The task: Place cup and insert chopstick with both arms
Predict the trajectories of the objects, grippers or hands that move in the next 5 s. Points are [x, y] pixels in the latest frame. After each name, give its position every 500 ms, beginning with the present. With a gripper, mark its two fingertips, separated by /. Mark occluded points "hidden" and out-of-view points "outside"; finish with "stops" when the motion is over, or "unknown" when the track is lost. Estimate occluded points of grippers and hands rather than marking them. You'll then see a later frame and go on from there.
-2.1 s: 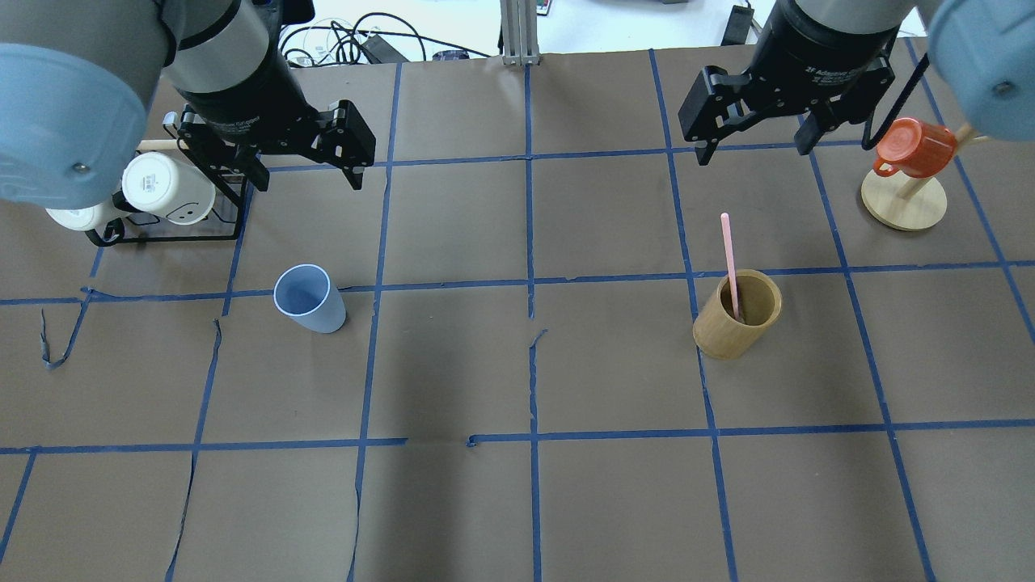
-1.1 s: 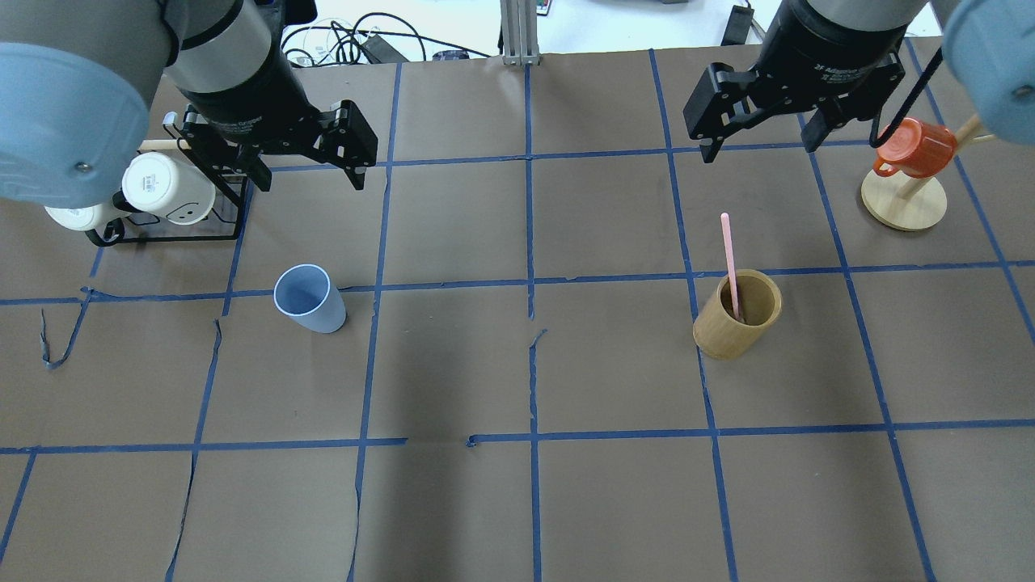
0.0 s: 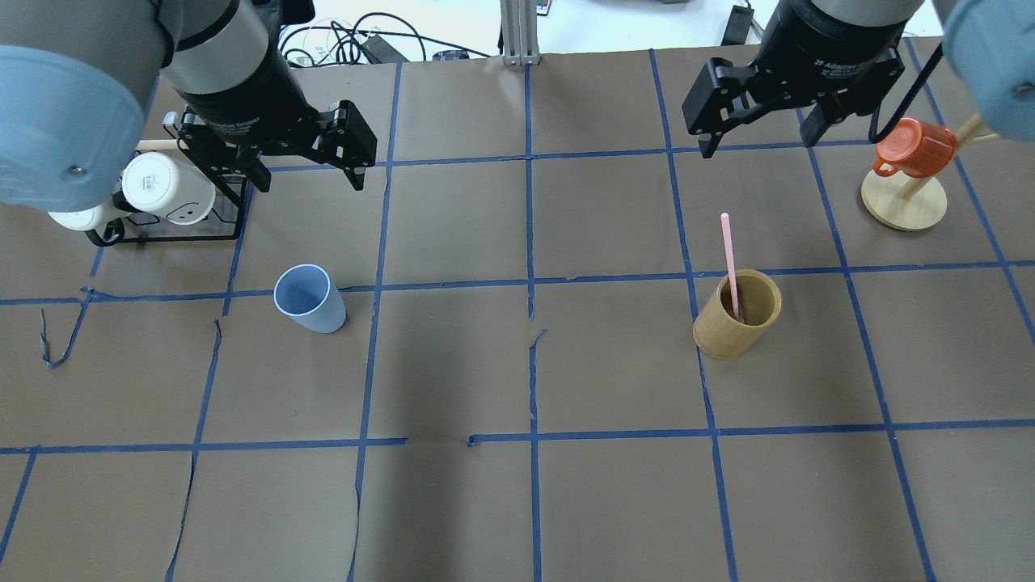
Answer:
light blue cup: [309, 299] [309, 299] [309, 299] [309, 299] [309, 299] [309, 299] [309, 299] [306, 300] [309, 293] [375, 272] [479, 249]
pink chopstick: [733, 276] [733, 276] [733, 276] [733, 276] [733, 276] [733, 276] [733, 278] [731, 274] [735, 242] [746, 208] [743, 164]
robot's left gripper: [272, 185]/[357, 182] [271, 185]/[357, 182] [268, 182]/[354, 179] [265, 187]/[348, 184] [274, 229]/[344, 227] [302, 255]/[364, 256] [309, 277]/[364, 277] [313, 296]/[338, 296] [333, 287]/[336, 286] [407, 251]/[410, 250] [505, 238]/[508, 237]
robot's right gripper: [707, 149]/[800, 140] [704, 145]/[796, 136] [696, 183]/[775, 169] [700, 224]/[767, 198] [708, 254]/[766, 219] [703, 257]/[750, 231] [716, 254]/[737, 242] [723, 236]/[728, 234] [733, 188]/[739, 186] [754, 147]/[761, 144] [756, 103]/[763, 101]

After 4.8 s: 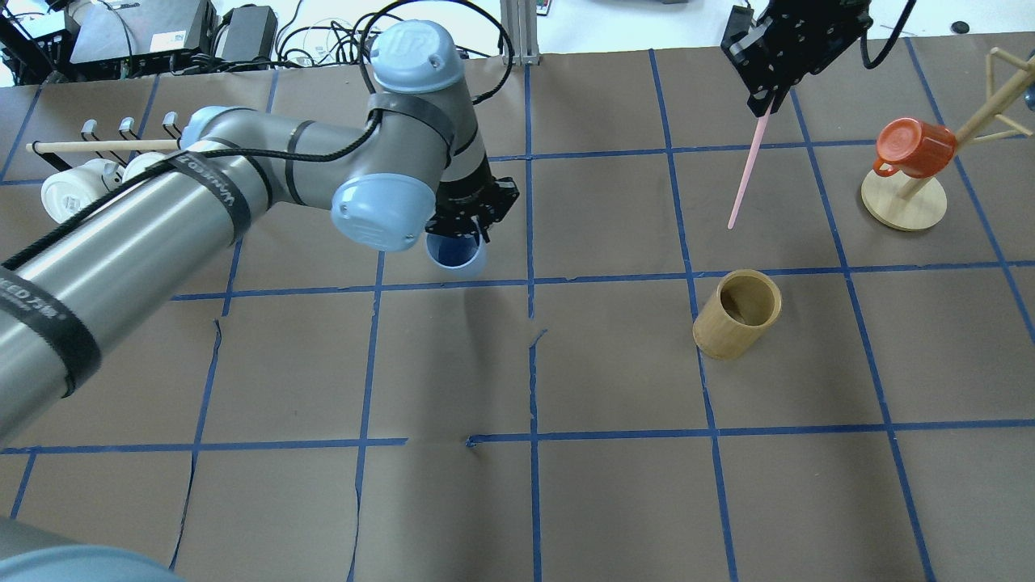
light blue cup: [456, 249] [519, 248] [534, 244] stops
pink chopstick: [747, 168] [735, 156] [726, 153] [686, 148] [615, 148] [582, 167] [549, 186] [537, 206] [537, 222] [538, 224] [541, 213]
robot's left gripper: [475, 238]/[478, 237] [542, 239]/[544, 238] [532, 241]/[560, 229] [471, 188]/[537, 171] [367, 171]/[445, 163] [244, 179]/[328, 186] [237, 165]/[321, 167] [242, 161]/[325, 160] stops
robot's right gripper: [758, 112]/[765, 110] [748, 97]/[755, 96] [742, 94]/[749, 92] [695, 88]/[702, 86] [619, 99]/[626, 98] [577, 113]/[584, 111] [538, 148]/[545, 147] [536, 173]/[542, 172] [536, 196]/[542, 194] [534, 199]/[544, 197] [531, 146]/[581, 138]

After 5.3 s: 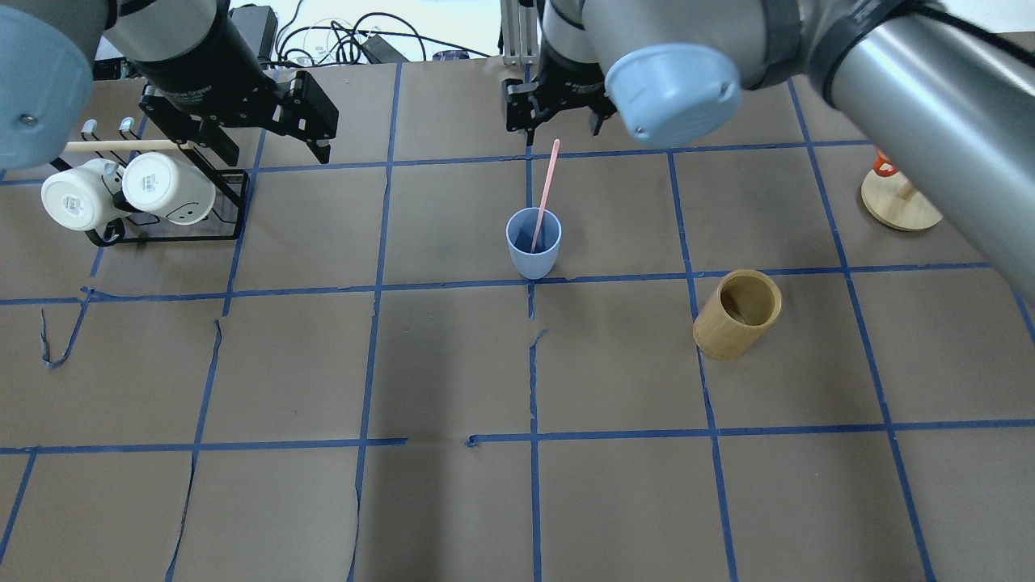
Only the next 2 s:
robot's right gripper: [580, 118]/[652, 111] [701, 146]/[781, 139] [699, 153]/[781, 140] stops

